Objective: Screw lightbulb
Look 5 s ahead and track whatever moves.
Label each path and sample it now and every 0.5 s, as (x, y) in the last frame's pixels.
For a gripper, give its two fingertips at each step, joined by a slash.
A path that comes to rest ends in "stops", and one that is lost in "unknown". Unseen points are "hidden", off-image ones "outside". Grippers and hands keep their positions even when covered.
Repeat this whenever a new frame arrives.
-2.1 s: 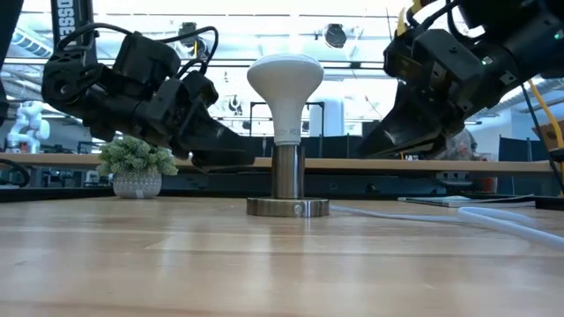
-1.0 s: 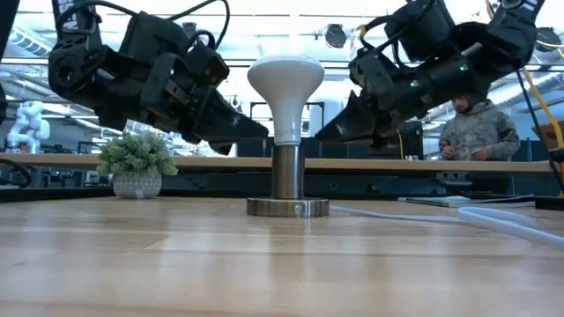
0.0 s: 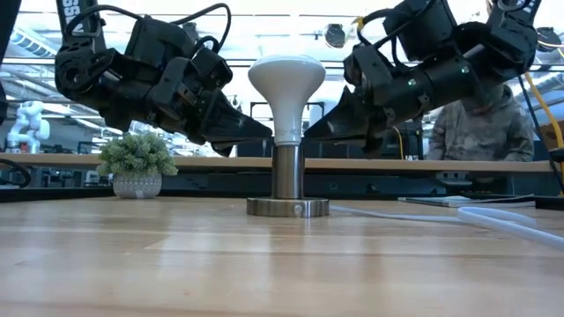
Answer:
white light bulb: (286, 100) (289, 101) (274, 107) (285, 131) (297, 155) (306, 175) (306, 178) (305, 179) (303, 176) (321, 137) (364, 36)
metal lamp base with cord: (288, 183) (285, 183) (289, 182) (299, 183) (309, 183) (316, 183) stops
robot's left gripper: (271, 134)/(271, 134) (272, 126)/(272, 126) (274, 130)/(274, 130) (274, 129)/(274, 129) (271, 119)/(271, 119) (248, 103)/(248, 103) (222, 109)/(222, 109) (222, 109)/(222, 109) (222, 109)/(222, 109) (221, 113)/(221, 113) (217, 124)/(217, 124)
robot's right gripper: (306, 136)/(306, 136) (299, 131)/(299, 131) (293, 140)/(293, 140) (294, 133)/(294, 133) (298, 132)/(298, 132) (320, 106)/(320, 106) (354, 133)/(355, 135) (321, 178)/(332, 178) (296, 188)/(302, 187) (321, 149)/(326, 151) (389, 26)/(392, 35)

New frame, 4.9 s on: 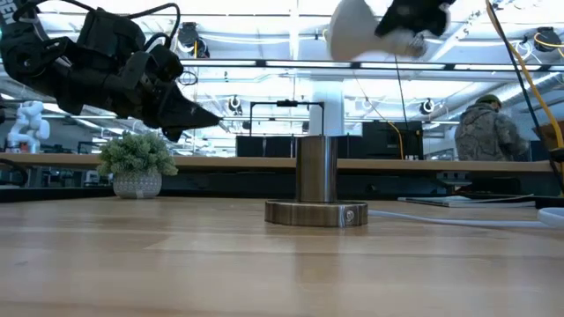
white light bulb: (375, 32) (319, 53) (286, 41) (294, 62) (299, 80) (299, 82) (303, 80) (308, 78) (313, 77) (317, 77) (312, 79)
robot's left gripper: (218, 121)/(218, 121) (217, 117)/(217, 117) (228, 131)/(228, 131) (248, 104)/(248, 104) (267, 94)/(267, 94) (269, 95)/(269, 95) (271, 87)/(271, 87) (272, 73)/(272, 73) (271, 85)/(271, 85) stops
robot's right gripper: (379, 40)/(381, 49) (342, 37)/(346, 54) (279, 58)/(287, 71) (303, 68)/(313, 79) (300, 96)/(314, 108) (302, 100)/(314, 109) (304, 100)/(319, 111) (313, 89)/(325, 103) (314, 87)/(325, 103) (321, 95)/(332, 110) (321, 76)/(332, 95)

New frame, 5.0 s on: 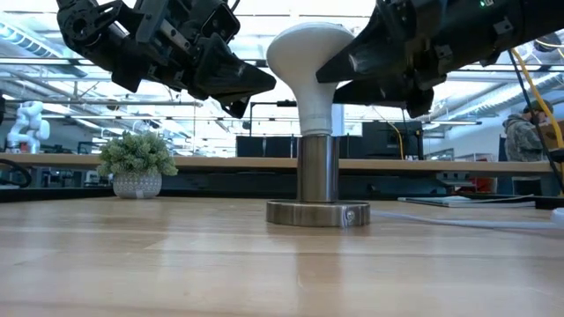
robot's left gripper: (272, 83)/(272, 83) (272, 84)/(272, 84) (261, 111)/(261, 111) (269, 98)/(269, 98) (285, 109)/(285, 109) (289, 104)/(289, 104) (291, 103)/(291, 103) (293, 104)/(293, 104) (296, 112)/(296, 112) (283, 119)/(283, 119) (294, 114)/(294, 114)
robot's right gripper: (321, 76)/(332, 95) (327, 85)/(338, 104) (364, 93)/(371, 107) (417, 144)/(418, 147) (371, 130)/(371, 130) (344, 122)/(344, 122) (334, 118)/(334, 118) (333, 115)/(333, 115) (339, 111)/(339, 111) (340, 122)/(340, 122) (333, 109)/(333, 109)

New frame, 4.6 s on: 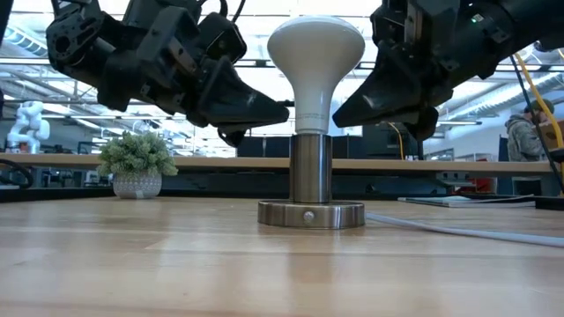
robot's left gripper: (286, 117)/(286, 117) (294, 120)/(294, 120) (282, 117)/(282, 117) (291, 113)/(291, 113) (277, 136)/(277, 136) (289, 118)/(289, 118) (272, 139)/(272, 139) (275, 118)/(275, 118) (273, 134)/(273, 134) (276, 129)/(276, 129) (280, 119)/(280, 119)
robot's right gripper: (338, 119)/(338, 119) (335, 108)/(335, 108) (340, 121)/(340, 121) (333, 112)/(333, 112) (340, 121)/(340, 121) (333, 114)/(333, 114) (347, 124)/(347, 124) (349, 166)/(349, 166) (358, 154)/(358, 154) (430, 88)/(430, 88) (368, 108)/(368, 108)

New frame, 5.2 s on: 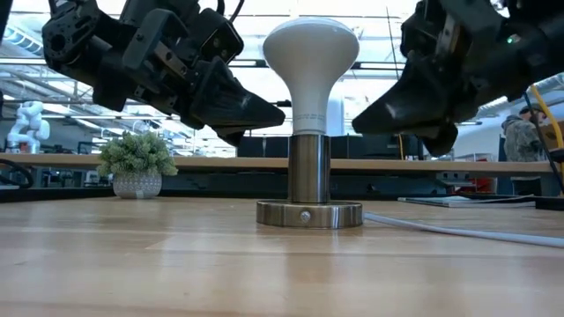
metal lamp base with cord: (309, 183) (309, 183) (305, 183) (302, 183) (298, 183) (299, 183) (300, 183) (303, 183) stops
robot's left gripper: (282, 119)/(282, 119) (283, 115)/(283, 115) (291, 106)/(291, 106) (290, 115)/(290, 115) (290, 113)/(290, 113) (279, 125)/(279, 125) (282, 125)/(282, 125) (285, 131)/(285, 131) stops
robot's right gripper: (357, 123)/(357, 123) (347, 119)/(347, 119) (340, 113)/(340, 113) (338, 115)/(338, 115) (323, 137)/(323, 137) (323, 136)/(323, 136) (324, 127)/(324, 127) (330, 124)/(330, 124) (332, 134)/(332, 134) (326, 124)/(326, 124) (334, 140)/(334, 140)

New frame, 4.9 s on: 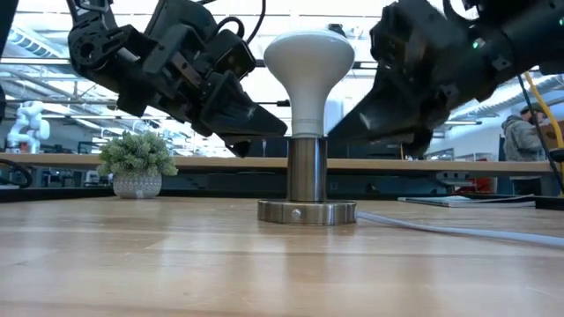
robot's left gripper: (283, 131)/(283, 131) (285, 132)/(285, 132) (286, 133)/(286, 133) (289, 128)/(289, 128) (293, 133)/(293, 133) (288, 128)/(288, 128) (293, 133)/(293, 133) (285, 146)/(285, 146) (282, 135)/(282, 135) (290, 119)/(290, 119) (290, 125)/(290, 125)
robot's right gripper: (331, 134)/(331, 134) (323, 120)/(323, 120) (326, 123)/(326, 123) (327, 128)/(327, 128) (318, 112)/(318, 112) (331, 134)/(331, 134) (323, 123)/(323, 123) (323, 121)/(323, 121) (338, 127)/(338, 127) (328, 117)/(328, 117) (320, 120)/(320, 120)

